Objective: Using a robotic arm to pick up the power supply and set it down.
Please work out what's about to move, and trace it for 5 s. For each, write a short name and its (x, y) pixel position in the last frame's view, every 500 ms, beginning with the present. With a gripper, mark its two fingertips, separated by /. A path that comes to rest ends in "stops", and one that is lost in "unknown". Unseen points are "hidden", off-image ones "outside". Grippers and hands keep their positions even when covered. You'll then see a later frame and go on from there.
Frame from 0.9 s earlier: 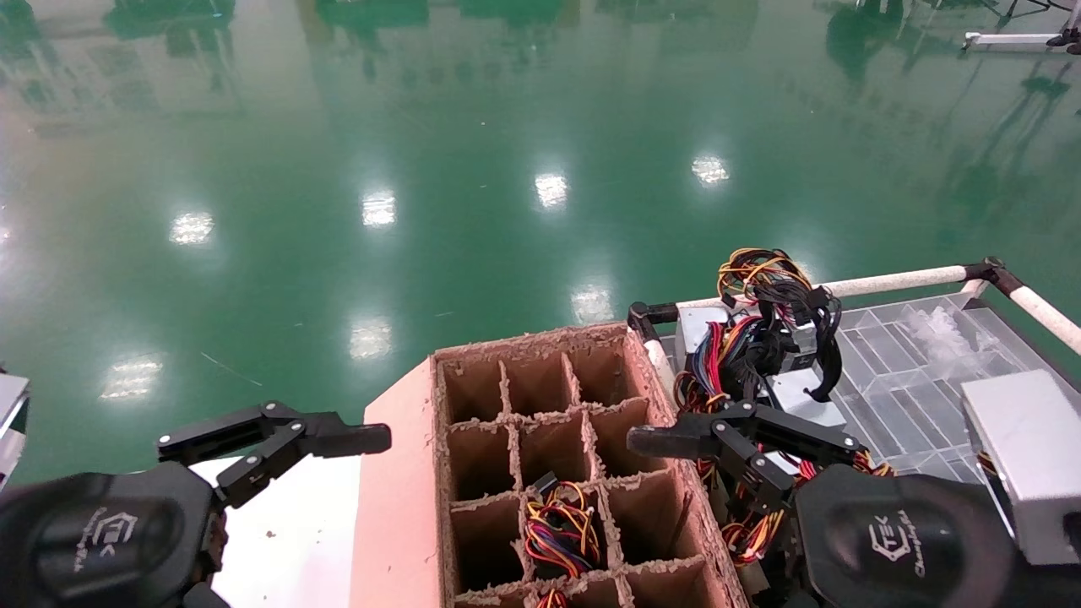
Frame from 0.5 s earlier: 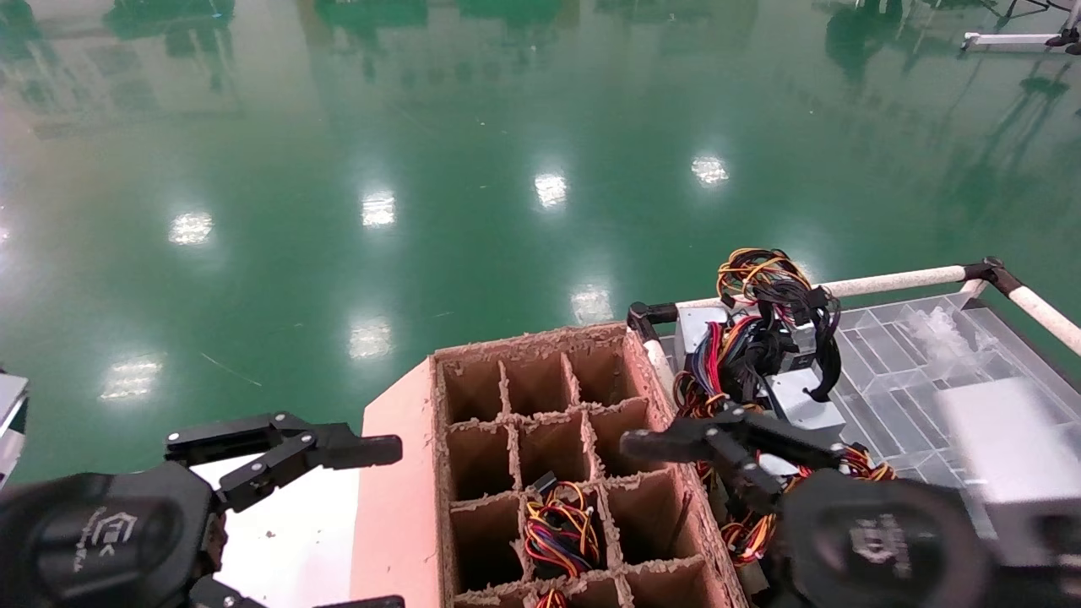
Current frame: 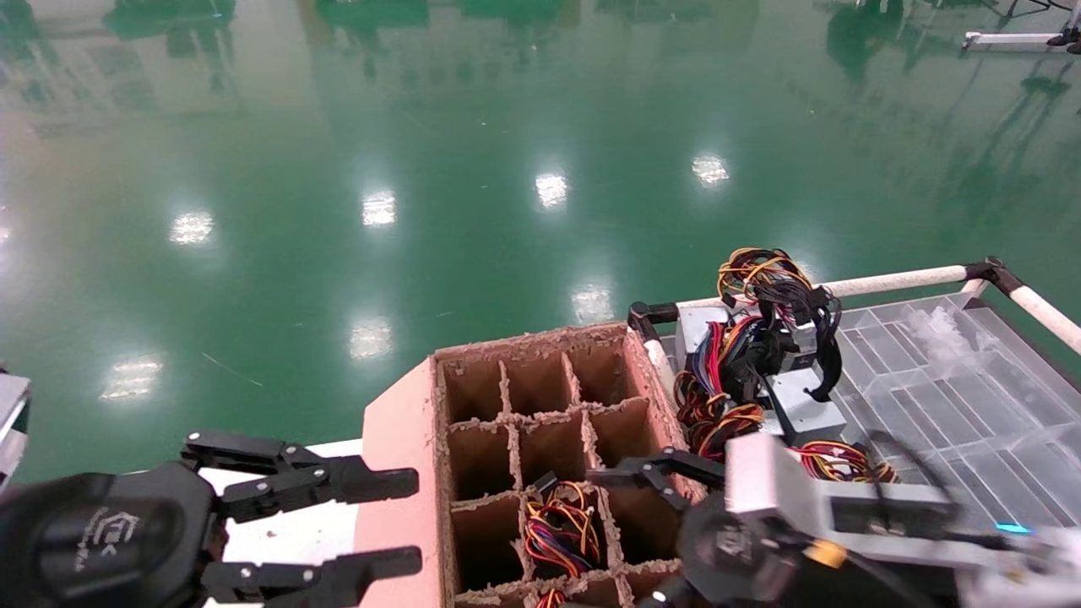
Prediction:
grey power supply with coloured cables: (562, 539) (562, 539) (562, 539) (562, 539) (561, 523) (592, 353) (737, 213) (875, 215) (930, 277) (867, 315) (852, 336)
robot's left gripper: (409, 564)/(409, 472) (417, 528)/(416, 501) (417, 519)/(417, 509) (417, 519)/(417, 510) (417, 519)/(417, 510) (417, 519)/(417, 510) (417, 524)/(417, 505) (412, 554)/(412, 479) (394, 601)/(396, 448) outside/(385, 436) outside/(384, 435)
robot's right gripper: (580, 606)/(595, 499) (554, 597)/(569, 507) (551, 576)/(562, 510) (556, 557)/(561, 527) (559, 504)/(560, 494) (590, 277)/(593, 270) (772, 35)/(776, 29) (981, 22)/(988, 16) (966, 146)/(971, 142) (898, 199)/(903, 196) (896, 238)/(900, 235)

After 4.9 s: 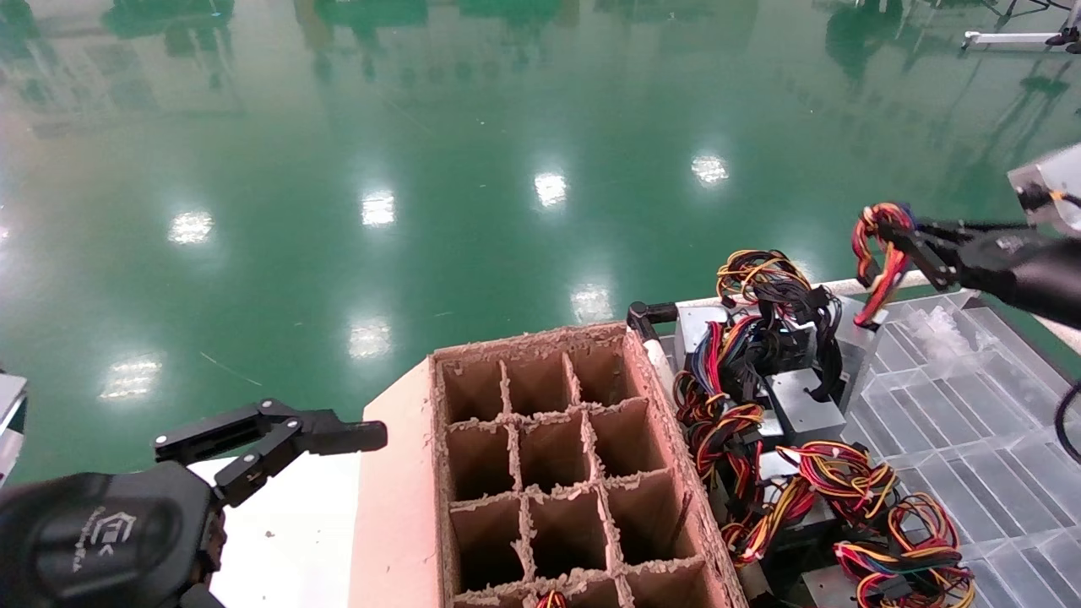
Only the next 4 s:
grey power supply with coloured cables: (850, 334) (860, 342) (879, 353) (894, 371) (888, 383) (865, 386) (852, 387) stops
robot's right gripper: (891, 230)/(896, 227) (913, 257)/(918, 255) (960, 287)/(964, 284) (977, 299)/(982, 297) (934, 302)/(938, 299) (916, 305)/(922, 300) (908, 308)/(929, 292) (852, 302)/(892, 267) (781, 321)/(821, 267)

